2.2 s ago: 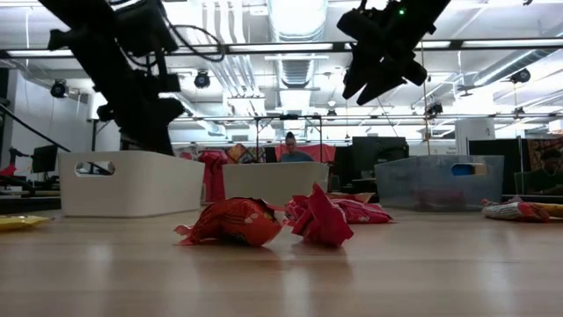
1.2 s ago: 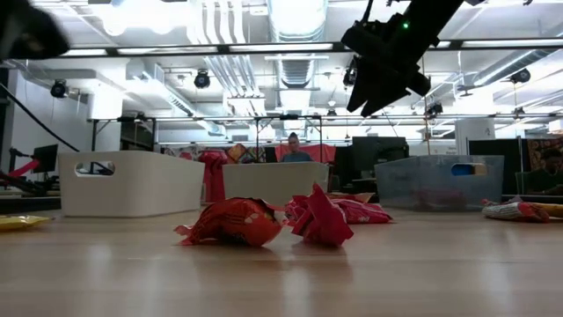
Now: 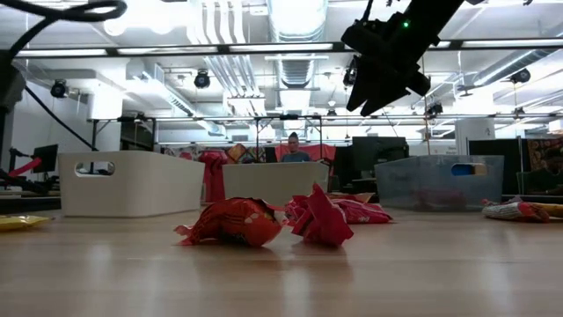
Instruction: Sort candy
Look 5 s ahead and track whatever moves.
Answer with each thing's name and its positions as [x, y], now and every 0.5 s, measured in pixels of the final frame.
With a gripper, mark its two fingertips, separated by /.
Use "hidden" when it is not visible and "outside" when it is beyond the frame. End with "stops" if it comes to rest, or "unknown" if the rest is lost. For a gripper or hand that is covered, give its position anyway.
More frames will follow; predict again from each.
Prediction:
small yellow candy packet: hidden hidden hidden [187, 71] [202, 91] [225, 123] [249, 155] hidden hidden hidden hidden
robot's left gripper: outside outside outside [121, 68]/[121, 68] [220, 90]/[220, 90] [249, 131]/[249, 131] [255, 150]/[256, 150] [258, 134]/[259, 132] [237, 58]/[236, 53] [216, 37]/[214, 32] [222, 46]/[220, 41]
robot's right gripper: [351, 109]/[362, 114] [351, 109]/[362, 114] [351, 110]/[362, 114] [351, 110]/[362, 114] [351, 110]/[362, 114] [351, 110]/[362, 114] [351, 110]/[362, 115] [356, 100]/[368, 113] [435, 88]/[452, 112] outside outside

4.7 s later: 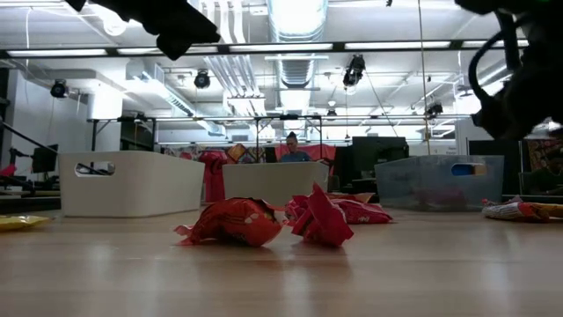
red candy packet: hidden hidden [419, 115] [402, 129] [395, 158] [403, 192] [405, 199] stops
robot's left gripper: [216, 38]/[214, 33] [224, 52]/[222, 47] [220, 44]/[218, 38] [215, 34]/[212, 27] [209, 26]/[206, 18] [200, 45]/[197, 38] [188, 89]/[181, 85] [161, 137]/[145, 131] [174, 177]/[134, 170] [220, 206]/[187, 206] [227, 206]/[207, 205]
robot's right gripper: outside outside [454, 131]/[455, 132] [356, 116]/[357, 117] [400, 144]/[402, 144] [398, 154]/[408, 153] [373, 125]/[385, 128] [372, 97]/[381, 105] [379, 104]/[388, 112] [381, 110]/[390, 116] [386, 118]/[395, 124]

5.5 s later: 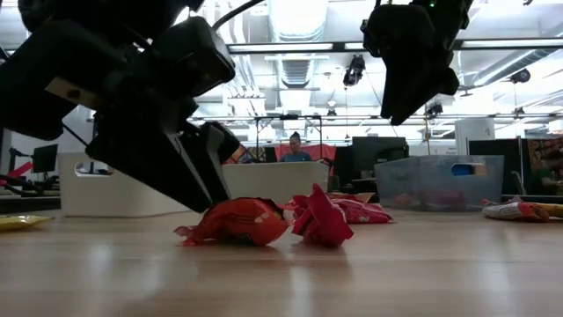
orange Reese's packet: [237, 222] [239, 216] [230, 195] [191, 94] [135, 122] hidden hidden hidden hidden hidden hidden
robot's left gripper: [223, 210]/[204, 208] [215, 236]/[200, 234] [200, 210]/[200, 210] [172, 106]/[172, 106] [123, 121]/[123, 121] [120, 146]/[123, 147] [137, 140]/[142, 142] [178, 102]/[174, 99] [185, 115]/[180, 113] [190, 131]/[186, 129] [203, 123]/[199, 121]
robot's right gripper: [386, 118]/[394, 124] [385, 117]/[393, 123] [384, 117]/[393, 123] [382, 116]/[390, 122] [369, 111]/[378, 117] [364, 109]/[373, 115] [361, 108]/[372, 114] [381, 154]/[377, 153] [376, 199]/[368, 192] [354, 195]/[347, 188] [347, 185]/[347, 185]

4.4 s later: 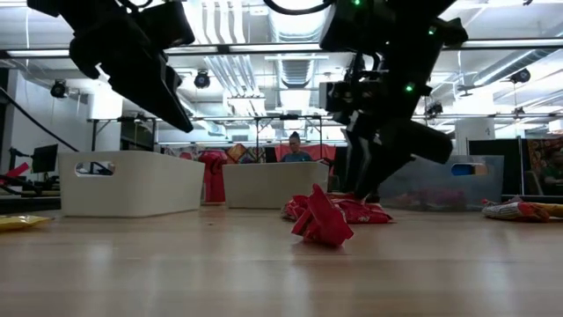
yellow and pink candy packet: [343, 198] [339, 195] [339, 195] [339, 196] [338, 197] [336, 195] [332, 191] [330, 188] [325, 184] [324, 181] [313, 165]
robot's left gripper: [188, 129]/[184, 127] [196, 129]/[192, 128] [255, 109]/[252, 109] [271, 136]/[267, 141] [272, 135]/[269, 139] [274, 132]/[272, 135] [274, 131]/[272, 134] [274, 133]/[270, 139] [294, 160]/[298, 171] [305, 177]/[307, 182] [300, 156]/[300, 156]
robot's right gripper: [357, 196]/[349, 188] [350, 192]/[350, 192] [335, 160]/[335, 160] [364, 173]/[362, 172] [371, 205]/[355, 191] [353, 205]/[344, 195] [343, 209]/[343, 209] [335, 176]/[335, 176] [321, 167]/[321, 167] [315, 163]/[315, 163] [311, 136]/[311, 136]

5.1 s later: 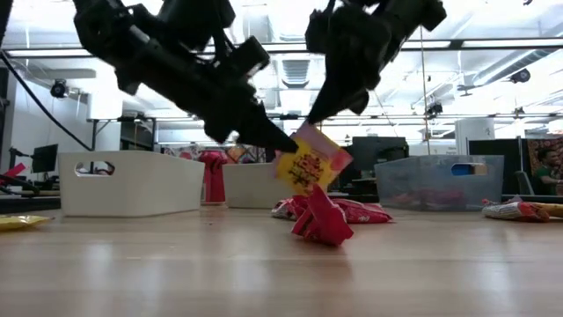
yellow and pink candy packet: [311, 161] [330, 186] [339, 197] [339, 198] [336, 185] [325, 147] [314, 109] [307, 138] hidden hidden hidden
robot's left gripper: [294, 148]/[294, 148] [275, 121]/[275, 121] [278, 153]/[278, 153] [277, 152]/[277, 152] [277, 128]/[277, 128] [253, 70]/[253, 70] [221, 21]/[221, 21] [172, 47]/[172, 47] [169, 54]/[169, 54] [123, 79]/[123, 79] [21, 135]/[21, 135]
robot's right gripper: [310, 122]/[310, 122] [315, 72]/[315, 72] [341, 149]/[341, 149] [319, 185]/[336, 190] [326, 207]/[334, 209] [326, 170]/[326, 171] [312, 102]/[312, 101] [306, 135]/[306, 134] [291, 135]/[297, 132] [301, 103]/[306, 102] [327, 101]/[331, 101]

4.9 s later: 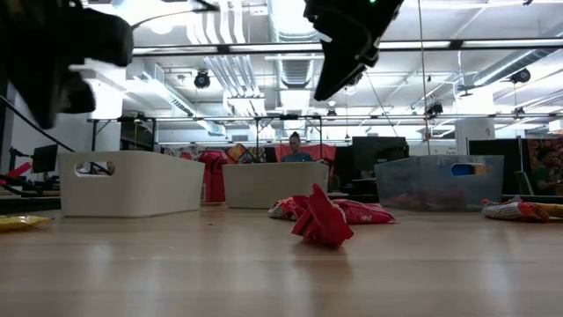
flat yellow candy packet: [19, 223] [19, 222] [19, 222] [18, 217] [29, 194] [157, 43] [220, 32] [231, 16] [237, 30] [264, 83] [298, 129]
robot's left gripper: [44, 124]/[44, 124] outside outside outside outside [149, 43]/[145, 40] [213, 26]/[210, 24] [227, 2]/outside [230, 10]/[223, 3] [197, 61]/[189, 57] [178, 74]/[174, 71]
robot's right gripper: [318, 99]/[323, 99] [330, 99]/[334, 100] [330, 101]/[335, 101] [336, 110]/[341, 110] [331, 108]/[334, 109] [260, 22]/[257, 29] outside outside/[240, 5] outside [270, 78]/[270, 78] [302, 132]/[302, 132]

